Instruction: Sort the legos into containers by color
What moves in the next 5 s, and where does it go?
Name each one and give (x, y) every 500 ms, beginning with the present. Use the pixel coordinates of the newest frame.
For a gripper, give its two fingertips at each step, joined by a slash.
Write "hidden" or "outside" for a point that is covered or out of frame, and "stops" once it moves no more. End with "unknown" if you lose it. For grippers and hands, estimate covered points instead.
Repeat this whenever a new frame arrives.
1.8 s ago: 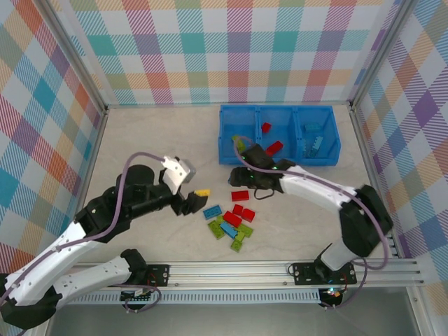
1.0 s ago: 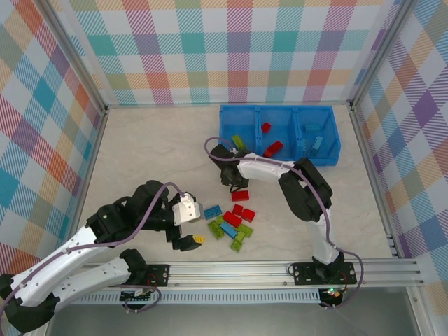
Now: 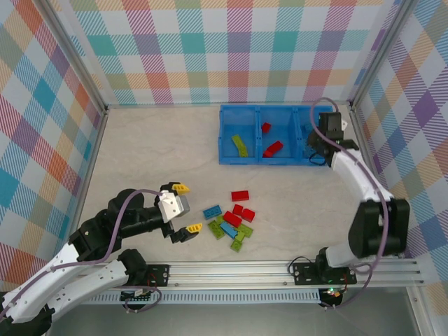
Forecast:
long red brick: (240, 195) (240, 195) (240, 195) (240, 195) (245, 188) (265, 154) (280, 129) (279, 135) stops
robot's left gripper: (191, 192)/(202, 222) (185, 188)/(200, 217) (187, 185)/(203, 211) (198, 195)/(208, 224) (199, 197)/(209, 225) (191, 187)/(206, 212) (169, 176)/(192, 190) (166, 176)/(191, 187) (180, 196)/(204, 189) (171, 199)/(194, 191) (156, 201)/(179, 194)
robot's right gripper: (314, 137)/(320, 141) (310, 129)/(321, 136) (258, 151)/(272, 154) (245, 192)/(254, 192) (249, 192)/(249, 192) (278, 151)/(278, 151) (285, 126)/(291, 128) (275, 135)/(285, 139) (231, 192)/(243, 191) (219, 208)/(230, 205) (219, 206)/(222, 205)

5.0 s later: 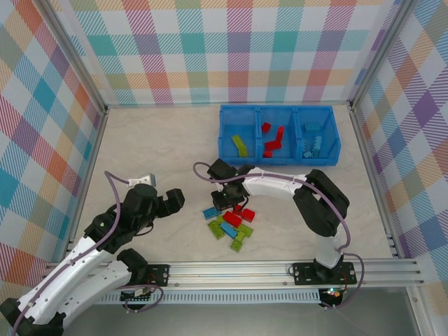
long blue brick: (212, 212) (219, 202) (226, 191) (301, 149) (313, 142) stops
robot's left gripper: (156, 201)/(179, 194) (157, 201)/(180, 195) (178, 198)/(199, 199) (216, 199)/(228, 214) (208, 194)/(224, 207) (218, 201)/(237, 212) (222, 210)/(243, 224) (222, 213)/(240, 224) (227, 208)/(240, 216) (255, 153)/(268, 160) (269, 124)/(287, 135)
robot's right gripper: (219, 206)/(222, 205) (218, 207)/(220, 206) (236, 186)/(236, 186) (314, 149)/(314, 149) (318, 130)/(325, 137) (284, 154)/(293, 160) (283, 185)/(294, 190) (280, 187)/(292, 194) (274, 190)/(287, 196) (269, 194)/(283, 198) (277, 199)/(290, 203)

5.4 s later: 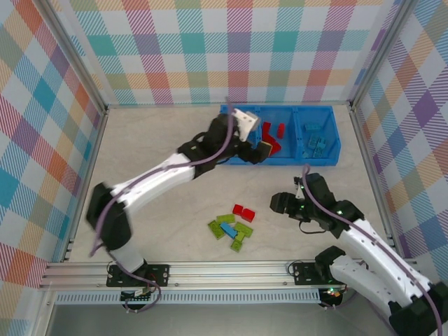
small red brick: (248, 215) (247, 215) (247, 215) hidden hidden hidden (276, 138) stops
robot's left gripper: (246, 132)/(268, 146) (197, 174)/(214, 200) (196, 195)/(207, 223) (200, 197)/(208, 227) (205, 204)/(209, 236) (205, 205)/(210, 236) (200, 201)/(209, 230) (199, 200)/(207, 231) (204, 209)/(206, 241) stops
robot's right gripper: (272, 203)/(286, 208) (241, 213)/(260, 216) (242, 211)/(254, 213) (244, 212)/(258, 215) (251, 210)/(260, 212) (277, 154)/(285, 157) (271, 131)/(285, 134) (260, 150)/(276, 152) (235, 208)/(254, 210) (233, 208)/(246, 210) (246, 202)/(252, 203)

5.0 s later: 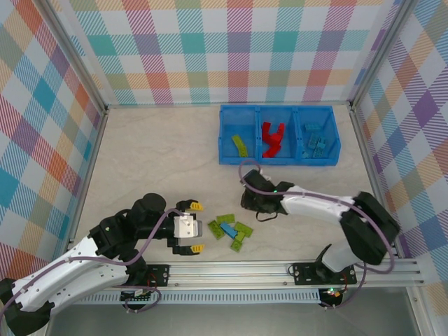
small green brick: (237, 246) (237, 246) (237, 246) (237, 246) (237, 246) (235, 256) stops
robot's left gripper: (203, 212)/(204, 243) (190, 186)/(208, 208) (176, 179)/(199, 194) (174, 176)/(196, 194) (183, 181)/(202, 202) (183, 181)/(202, 201) (183, 181)/(202, 201) (185, 182)/(203, 204) (193, 193)/(205, 218) (197, 196)/(205, 225) (185, 185)/(200, 211)
robot's right gripper: (246, 201)/(253, 202) (278, 128)/(285, 130) (269, 125)/(282, 130) (238, 199)/(251, 198) (236, 234)/(251, 237) (235, 233)/(240, 235) (237, 230)/(248, 232) (234, 240)/(244, 239) (235, 237)/(241, 236) (251, 169)/(256, 170) (237, 133)/(247, 134)

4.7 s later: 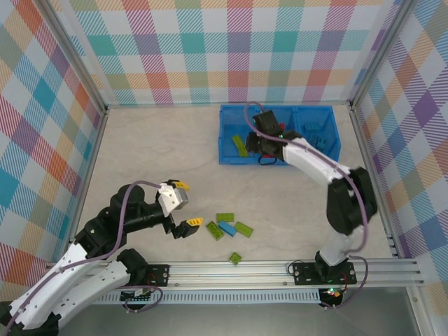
small green brick: (235, 258) (235, 258) (235, 258) (235, 258) hidden hidden hidden (229, 153) stops
long green brick: (244, 229) hidden hidden hidden hidden (244, 229) (244, 229) (244, 229) (244, 229) hidden (242, 212)
robot's left gripper: (190, 189)/(202, 217) (185, 185)/(200, 211) (187, 187)/(201, 214) (186, 189)/(200, 215) (186, 189)/(200, 216) (193, 193)/(204, 221) (181, 182)/(200, 203) (173, 179)/(197, 191) (180, 204)/(201, 199) (181, 208)/(202, 203) (179, 209)/(200, 204)
robot's right gripper: (249, 144)/(255, 145) (237, 137)/(248, 138) (234, 235)/(246, 232) (223, 263)/(242, 253) (234, 259)/(241, 256) (232, 202)/(239, 202) (229, 138)/(237, 138) (232, 144)/(245, 142) (235, 223)/(249, 214) (241, 235)/(253, 227) (246, 228)/(250, 226)

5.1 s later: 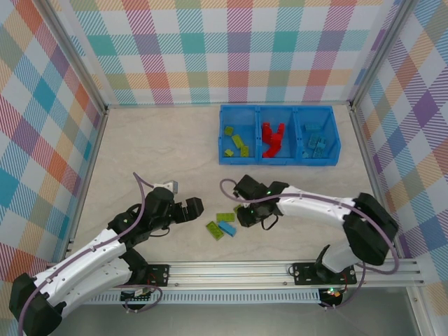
long green brick: (242, 212) (237, 122) (234, 131) (232, 140) stops
long blue brick: (227, 228) (227, 228) hidden hidden hidden hidden (310, 141) hidden hidden hidden hidden
robot's left gripper: (178, 209)/(200, 204) (172, 206)/(193, 199) (175, 206)/(198, 202) (186, 197)/(206, 207) (184, 199)/(204, 207) (197, 202)/(213, 216) (206, 201)/(223, 214) (189, 207)/(208, 206) (204, 223)/(226, 217) (201, 235)/(221, 229) (201, 234)/(210, 232)
robot's right gripper: (244, 219)/(248, 217) (232, 131)/(238, 130) (231, 132)/(243, 131) (224, 221)/(236, 213) (227, 233)/(234, 228) (237, 218)/(241, 215) (307, 145)/(311, 147) (304, 127)/(316, 135) (264, 168)/(283, 171) (264, 194)/(283, 197) (257, 218)/(278, 215)

